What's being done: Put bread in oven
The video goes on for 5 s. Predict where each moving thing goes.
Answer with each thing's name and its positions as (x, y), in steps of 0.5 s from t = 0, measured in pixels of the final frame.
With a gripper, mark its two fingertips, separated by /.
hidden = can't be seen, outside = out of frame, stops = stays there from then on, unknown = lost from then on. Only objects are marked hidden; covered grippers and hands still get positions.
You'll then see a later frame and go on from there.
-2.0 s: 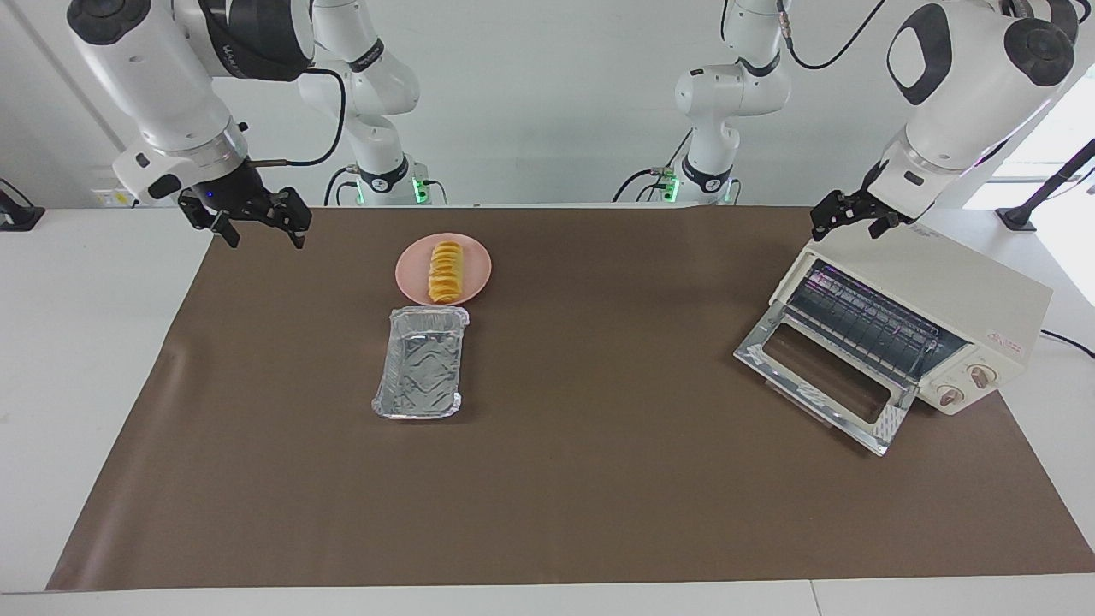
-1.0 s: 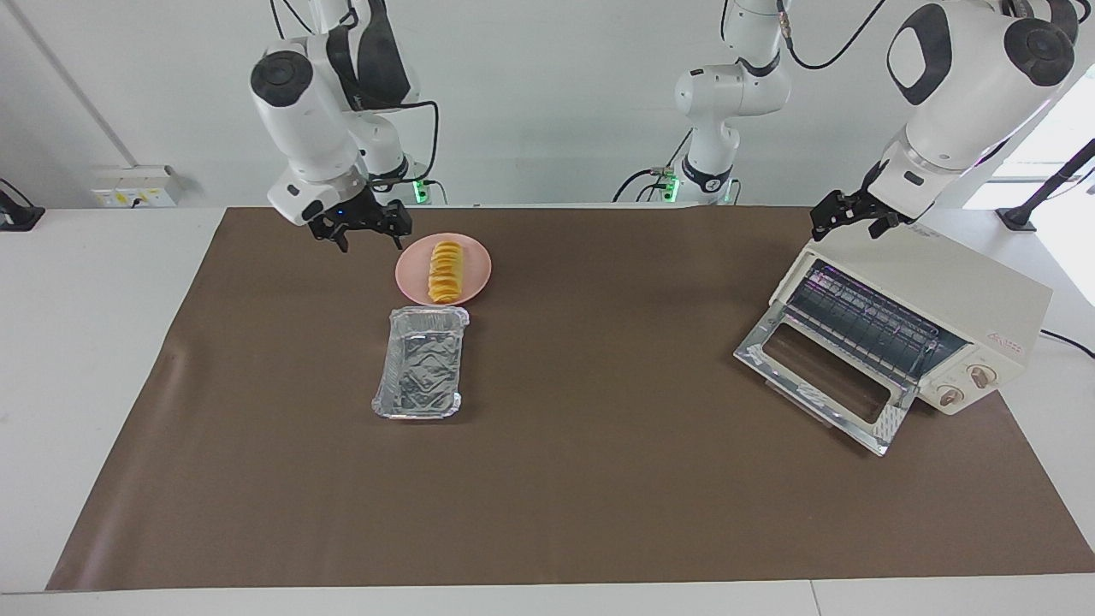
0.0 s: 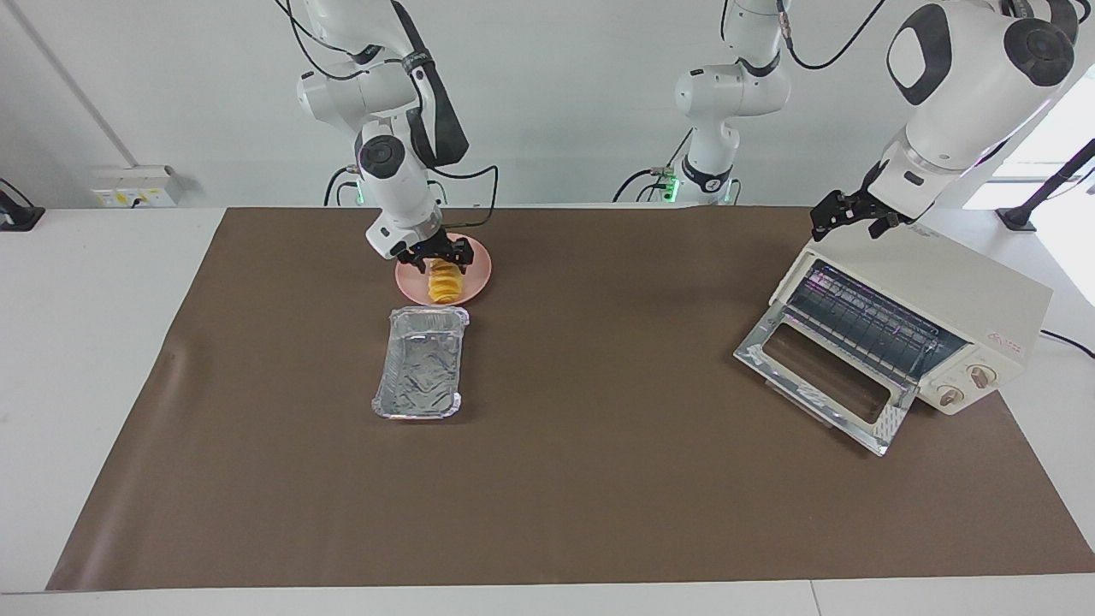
ridged yellow bread loaf: (447, 270) (445, 272) (428, 275) (425, 314) (423, 353) (426, 362) (423, 369) (426, 368) (426, 368) (429, 370) (457, 370)
aluminium foil tray: (421, 363) (421, 363) (421, 363) (421, 363) (421, 363) (421, 363) (421, 363) (421, 363) (421, 363) (426, 365) (459, 366)
robot's right gripper: (428, 273)/(461, 273) (442, 272)/(448, 273) (422, 268)/(426, 268) (424, 335)/(429, 335) (422, 356)/(427, 356) (420, 362)/(434, 362) (398, 360)/(443, 359) (366, 358)/(409, 360) (379, 353)/(406, 355) (397, 355)/(398, 355) (468, 345)/(469, 345)

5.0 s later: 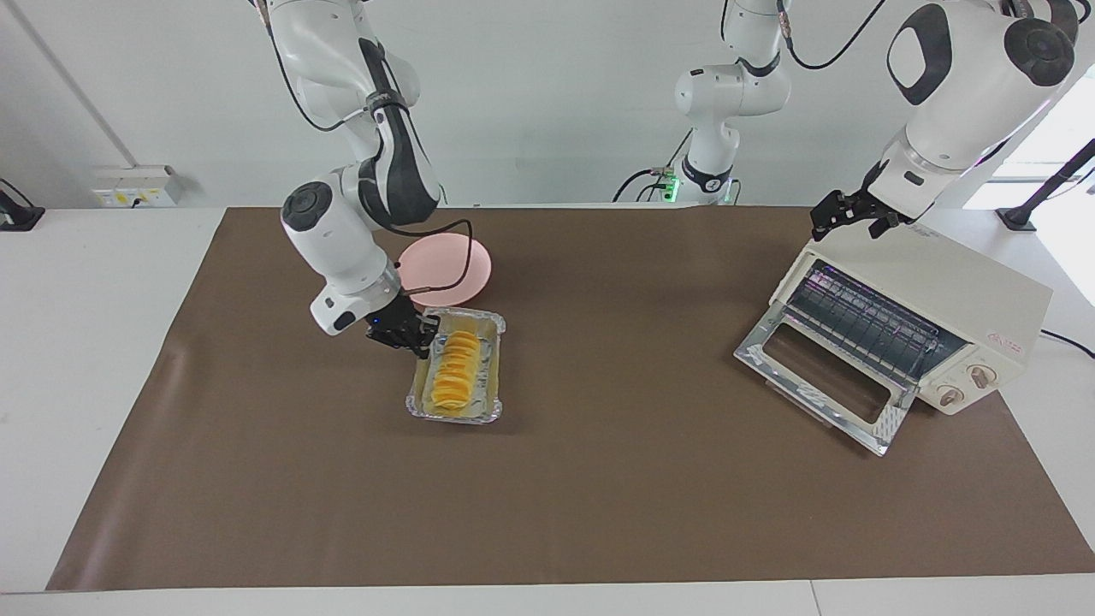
ridged yellow bread loaf: (457, 370) (598, 351) (604, 373) (604, 373) (604, 373) (604, 373) (604, 373) (604, 373) (604, 373) (607, 374) (656, 378)
aluminium foil tray: (459, 366) (604, 346) (609, 370) (608, 370) (607, 370) (607, 370) (607, 370) (607, 370) (607, 370) (613, 371) (669, 374)
robot's left gripper: (820, 237)/(873, 234) (820, 237)/(873, 234) (820, 237)/(873, 234) (820, 237)/(873, 234) (805, 240)/(860, 239) (728, 287)/(783, 287) (607, 342)/(659, 345) (558, 343)/(605, 347) (550, 338)/(583, 338) (576, 341)/(577, 341) (611, 344)/(612, 344)
robot's right gripper: (468, 345)/(469, 345) (568, 339)/(569, 339) (572, 356)/(583, 355) (507, 330)/(555, 326) (364, 287)/(420, 279) (285, 248)/(345, 242) (257, 236)/(318, 232) stops

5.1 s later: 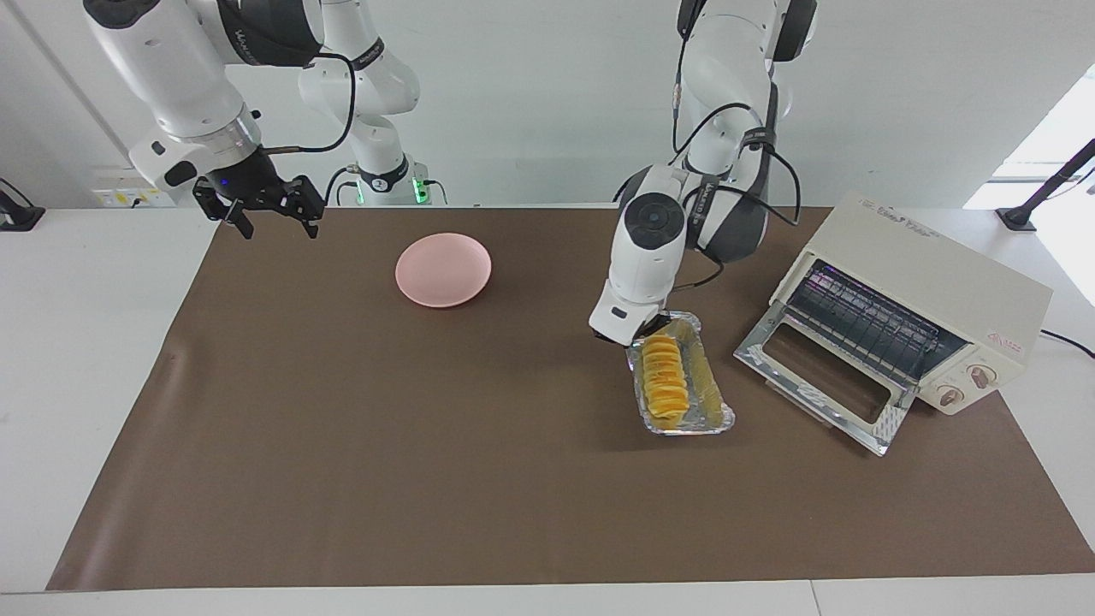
ridged yellow bread loaf: (664, 378) (729, 379) (834, 362) (861, 348) (869, 339) (872, 335) (873, 328) stops
aluminium foil tray: (678, 375) (742, 375) (843, 362) (867, 347) (873, 339) (875, 335) (876, 328) stops
robot's left gripper: (621, 345)/(621, 345) (708, 355)/(709, 354) (778, 357)/(779, 357) (815, 355)/(815, 354) (816, 341)/(816, 341) (825, 337)/(825, 336) (826, 331)/(826, 330) (828, 329)/(828, 328) (826, 331)/(831, 322) (829, 348)/(859, 313) (834, 325)/(882, 306)

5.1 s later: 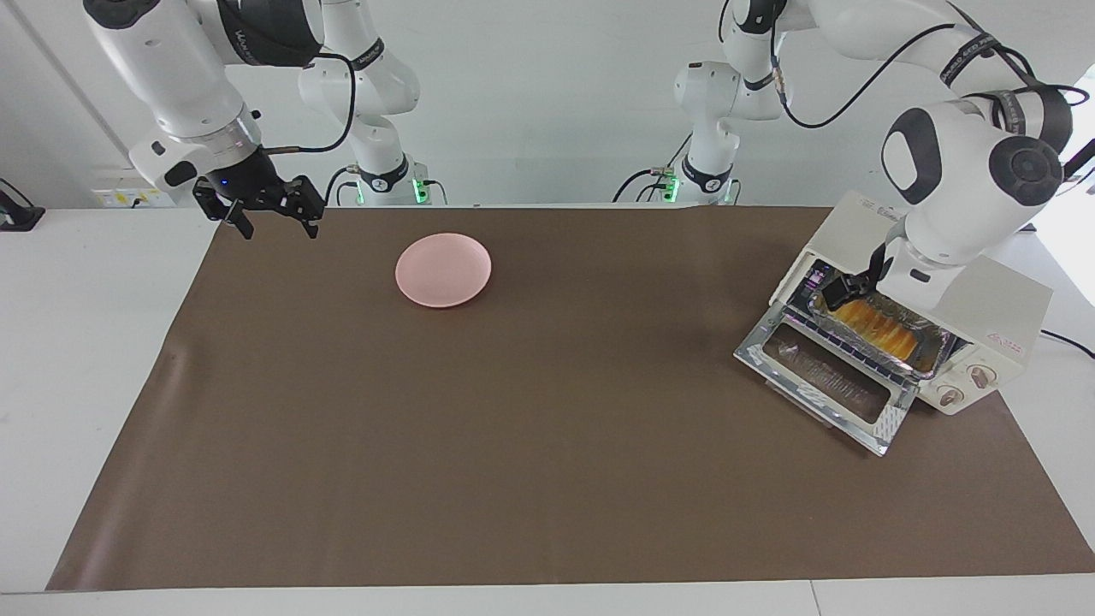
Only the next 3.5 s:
robot's left gripper: (834, 307)/(886, 295) (836, 239)/(891, 235) (835, 235)/(888, 232) (832, 238)/(887, 236) (828, 238)/(883, 237) (821, 237)/(877, 238) (823, 241)/(880, 242) (827, 247)/(885, 247)

